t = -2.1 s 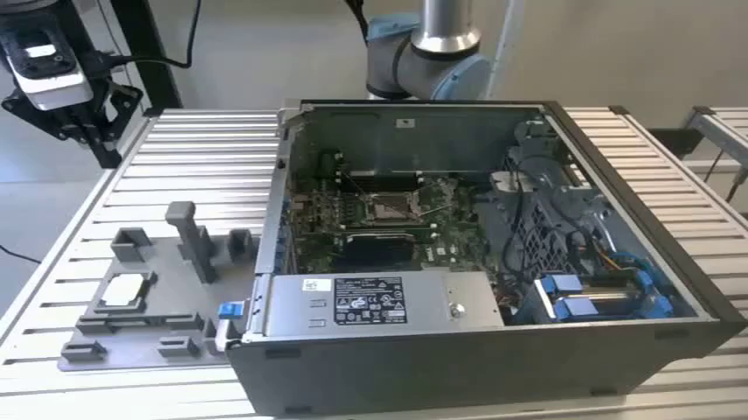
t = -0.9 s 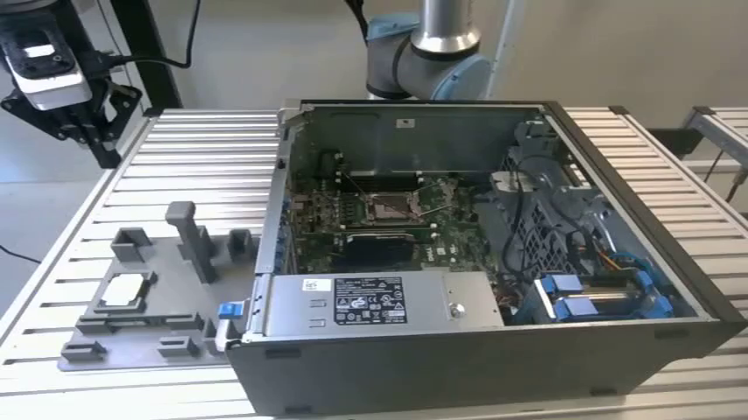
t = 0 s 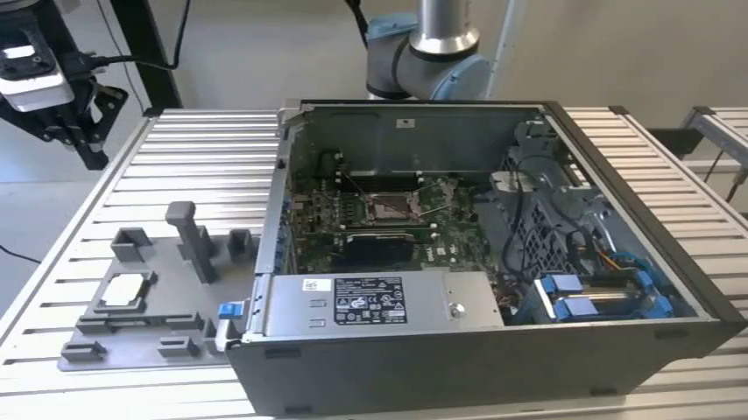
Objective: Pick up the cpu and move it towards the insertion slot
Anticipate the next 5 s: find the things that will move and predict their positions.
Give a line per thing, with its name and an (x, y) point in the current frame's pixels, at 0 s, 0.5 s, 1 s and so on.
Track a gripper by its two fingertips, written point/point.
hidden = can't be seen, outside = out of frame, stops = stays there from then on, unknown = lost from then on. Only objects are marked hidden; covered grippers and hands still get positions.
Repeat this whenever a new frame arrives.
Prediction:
gripper: (88, 162)/(88, 162) (81, 174)/(81, 174) (79, 180)/(79, 180) (80, 180)/(80, 180) (105, 174)/(47, 174) (117, 171)/(31, 171) (117, 171)/(31, 172) (117, 171)/(31, 172) (117, 171)/(31, 172) (118, 173)/(32, 173) (120, 178)/(36, 179)

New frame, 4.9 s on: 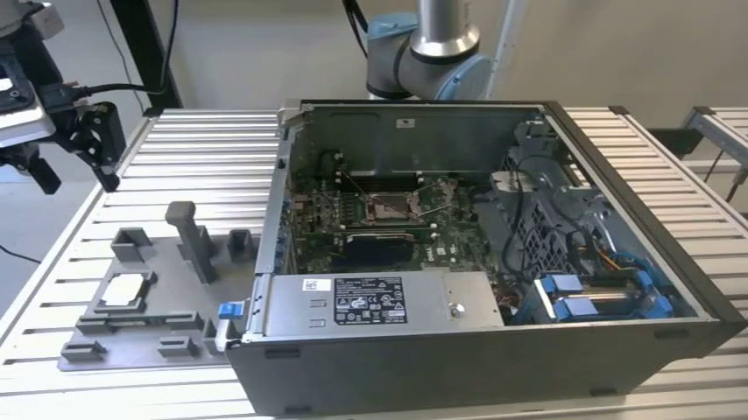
gripper: (120, 177)/(35, 178) (122, 183)/(39, 183) (124, 186)/(42, 187) (126, 189)/(44, 190) (127, 192)/(46, 193) (129, 197)/(49, 198) (132, 201)/(53, 203) (132, 202)/(53, 203) (133, 204)/(54, 205) (134, 207)/(57, 209) (136, 211)/(60, 213)

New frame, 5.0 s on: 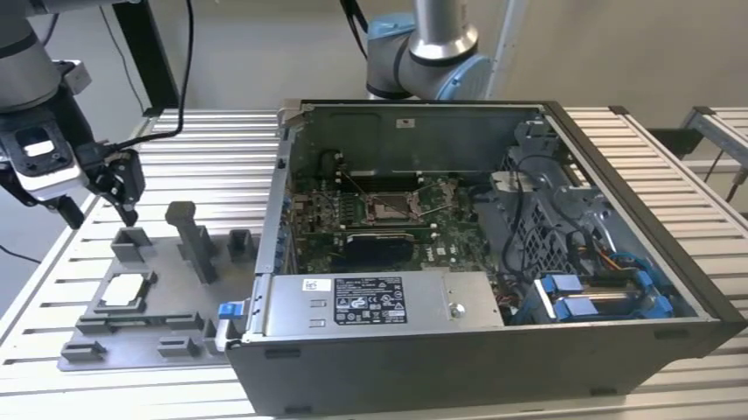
gripper: (136, 211)/(60, 213) (138, 216)/(62, 218) (139, 221)/(63, 223) (138, 225)/(63, 227) (138, 225)/(63, 227) (138, 229)/(63, 230) (139, 236)/(65, 238) (140, 242)/(67, 243) (142, 247)/(70, 248) (142, 253)/(70, 254) (143, 260)/(71, 261)

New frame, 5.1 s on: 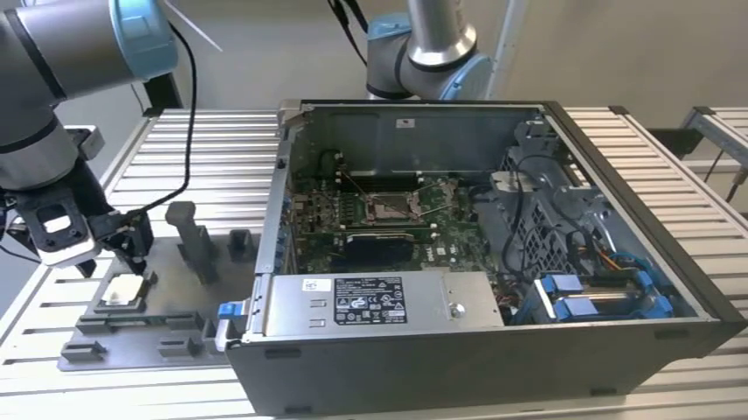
gripper: (143, 261)/(71, 262) (144, 265)/(73, 266) (145, 268)/(75, 270) (146, 271)/(77, 273) (147, 274)/(78, 275) (148, 275)/(79, 277) (148, 276)/(80, 278) (148, 278)/(79, 280) (147, 279)/(79, 281) (148, 279)/(79, 281) (127, 283)/(105, 284)

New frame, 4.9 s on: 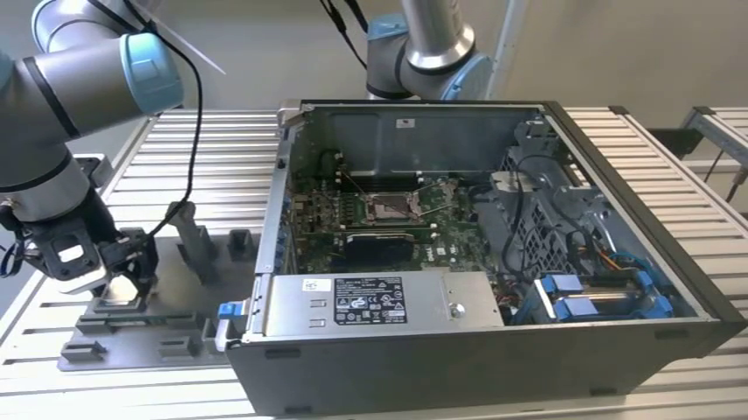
silver square CPU chip: (123, 289) (119, 285) (116, 281) (112, 277) (107, 270) (98, 260) (91, 252) (81, 239) (74, 227) (68, 216) (62, 207)
gripper: (148, 279)/(79, 281) (117, 285)/(117, 285) (117, 285)/(117, 285) (113, 278)/(113, 278) (106, 268)/(106, 268) (99, 258)/(99, 258) (91, 247)/(91, 247) (83, 235)/(83, 235) (75, 223)/(75, 223) (74, 212)/(74, 212) (69, 202)/(69, 202)

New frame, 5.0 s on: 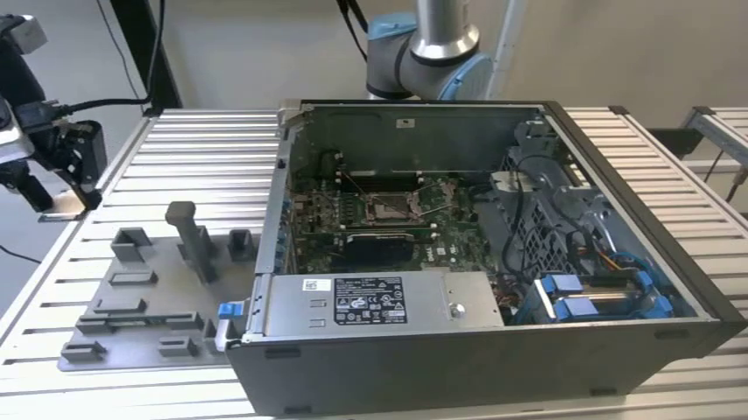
silver square CPU chip: (62, 207) (54, 195) (44, 183) (40, 177) (40, 177) (41, 177) (47, 176) (57, 176) (66, 176) (73, 176) (81, 175)
gripper: (69, 202)/(69, 202) (61, 189)/(61, 189) (54, 179)/(54, 179) (50, 173)/(50, 173) (50, 173)/(50, 173) (50, 173)/(50, 173) (56, 173)/(56, 173) (66, 173)/(66, 173) (74, 173)/(74, 173) (83, 173)/(83, 173) (90, 173)/(90, 173)

